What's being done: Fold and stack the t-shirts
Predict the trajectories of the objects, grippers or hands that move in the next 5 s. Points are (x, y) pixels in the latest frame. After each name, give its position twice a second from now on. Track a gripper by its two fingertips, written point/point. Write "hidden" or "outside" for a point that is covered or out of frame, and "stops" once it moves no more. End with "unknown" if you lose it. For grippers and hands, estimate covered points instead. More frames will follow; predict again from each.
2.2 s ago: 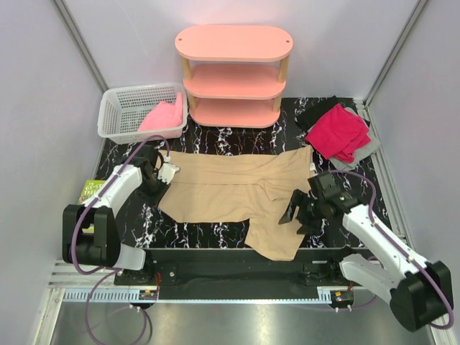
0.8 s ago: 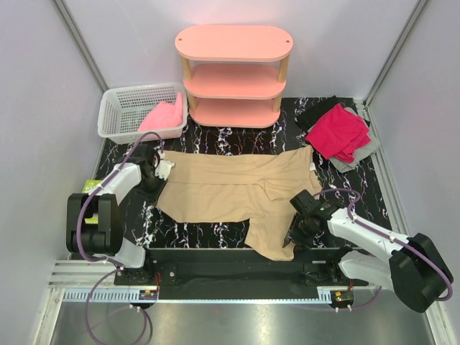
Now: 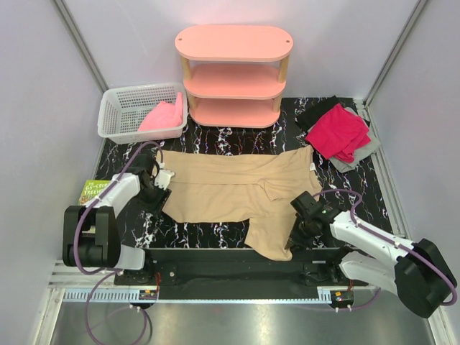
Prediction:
tan t-shirt: (248, 194) (248, 194) (247, 193) (246, 193) (243, 199) (240, 200) (239, 198) (240, 195) stops
robot's left gripper: (149, 212)/(159, 216) (152, 205)/(161, 209) (156, 206)/(157, 206) (156, 206)/(156, 206) (151, 211)/(151, 211) (148, 211)/(148, 211) (151, 177)/(152, 178) (141, 171)/(153, 180) (172, 169)/(185, 184) (194, 189)/(204, 205) (198, 198)/(203, 206)
robot's right gripper: (286, 248)/(288, 249) (285, 246)/(287, 247) (283, 243)/(284, 243) (284, 238)/(284, 239) (293, 242)/(293, 242) (298, 233)/(298, 233) (297, 188)/(298, 189) (283, 168)/(289, 171) (272, 215)/(279, 217) (284, 210)/(293, 214) (287, 196)/(296, 200)

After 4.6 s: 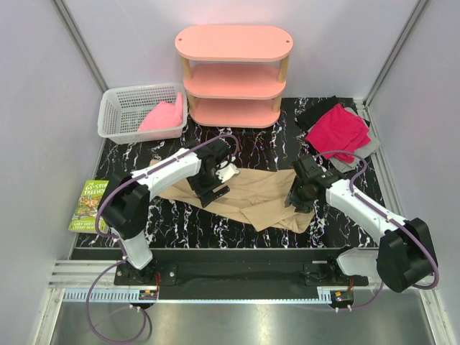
tan t-shirt: (240, 194) (240, 194) (240, 194) (240, 194) (240, 194) (240, 194) (241, 193) (241, 191) (241, 189) (241, 185) (242, 184)
robot's left gripper: (195, 190)/(205, 206) (199, 200)/(202, 205) (203, 190)/(204, 192) (200, 185)/(202, 187) (194, 186)/(199, 193) (196, 194)/(196, 194) (194, 191)/(197, 195) (192, 189)/(197, 196) (177, 172)/(187, 184) (173, 192)/(181, 203) (170, 185)/(179, 194)
robot's right gripper: (287, 205)/(295, 210) (287, 196)/(296, 200) (290, 195)/(298, 198) (293, 198)/(305, 202) (292, 205)/(300, 208) (294, 201)/(294, 201) (294, 186)/(295, 186) (299, 178)/(299, 178) (302, 174)/(302, 174) (302, 166)/(302, 167) (303, 162)/(304, 162)

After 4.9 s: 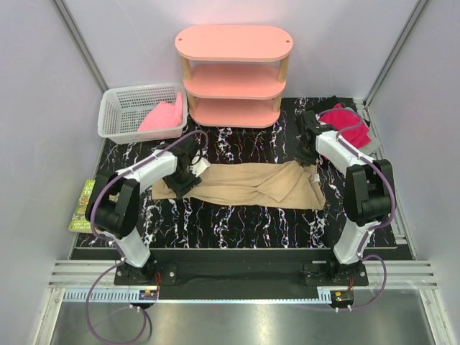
robot's left gripper: (171, 188)/(179, 197) (166, 179)/(175, 188) (155, 183)/(164, 191) (162, 193)/(169, 200) (165, 189)/(172, 195) (167, 189)/(174, 195) (168, 188)/(174, 194) (164, 184)/(170, 189) (166, 185)/(172, 190) (166, 188)/(172, 192) (169, 189)/(170, 190)

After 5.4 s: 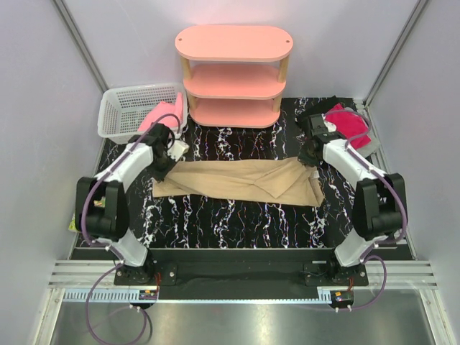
tan t-shirt: (243, 180) (244, 180) (246, 191) (246, 202) (244, 208) (241, 210) (240, 211) stops
robot's left gripper: (160, 181)/(160, 181) (155, 181)/(155, 181) (150, 193)/(151, 194) (146, 207)/(146, 208) (145, 208)/(146, 209) (145, 200)/(145, 201) (144, 227)/(147, 231) (147, 214)/(152, 223) (150, 217)/(155, 225) (151, 220)/(151, 220) (149, 215)/(149, 215)
robot's right gripper: (305, 163)/(305, 163) (309, 166)/(309, 166) (310, 196)/(310, 196) (312, 224)/(312, 224) (308, 228)/(308, 228) (306, 232)/(306, 232) (307, 235)/(307, 235) (306, 232)/(306, 232) (306, 232)/(306, 232) (306, 232)/(306, 232) (306, 240)/(306, 240)

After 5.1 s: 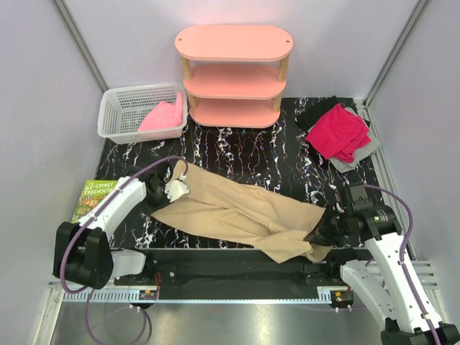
tan t-shirt: (243, 213) (253, 213) (259, 213) (259, 213) (257, 213) (246, 209) (232, 193) (229, 188) (229, 188) (229, 185) (234, 179)
robot's left gripper: (149, 213)/(149, 213) (167, 175)/(167, 175) (175, 164)/(181, 174) (176, 158)/(186, 178) (179, 176)/(188, 193) (163, 183)/(174, 198) (160, 199)/(171, 214) (165, 189)/(177, 206) (167, 192)/(179, 207) (157, 207)/(169, 222) (154, 215)/(167, 230)
robot's right gripper: (306, 240)/(306, 240) (308, 236)/(308, 236) (309, 217)/(312, 219) (300, 187)/(312, 194) (293, 208)/(314, 220) (283, 213)/(306, 220) (270, 171)/(291, 176) (273, 131)/(296, 135) (276, 173)/(298, 178) (275, 168)/(296, 174) (277, 153)/(296, 160)

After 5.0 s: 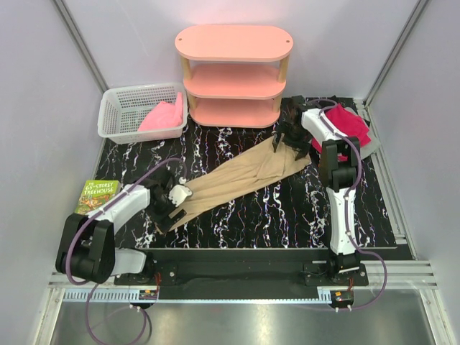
tan t-shirt: (234, 178) (231, 179) (231, 179) (230, 181) (236, 179) (247, 175) stops
robot's left gripper: (154, 215)/(167, 231) (151, 186)/(165, 203) (171, 186)/(182, 201) (167, 197)/(179, 213) (184, 205)/(192, 222) (188, 207)/(196, 224) (108, 151)/(137, 161) (83, 182)/(109, 177) stops
robot's right gripper: (276, 152)/(296, 159) (276, 145)/(295, 153) (262, 136)/(282, 146) (257, 146)/(274, 156) (264, 139)/(280, 151) (273, 137)/(291, 146) (226, 140)/(250, 135) (202, 219)/(218, 200) (187, 222)/(202, 204) (181, 234)/(195, 216) (185, 230)/(193, 220)

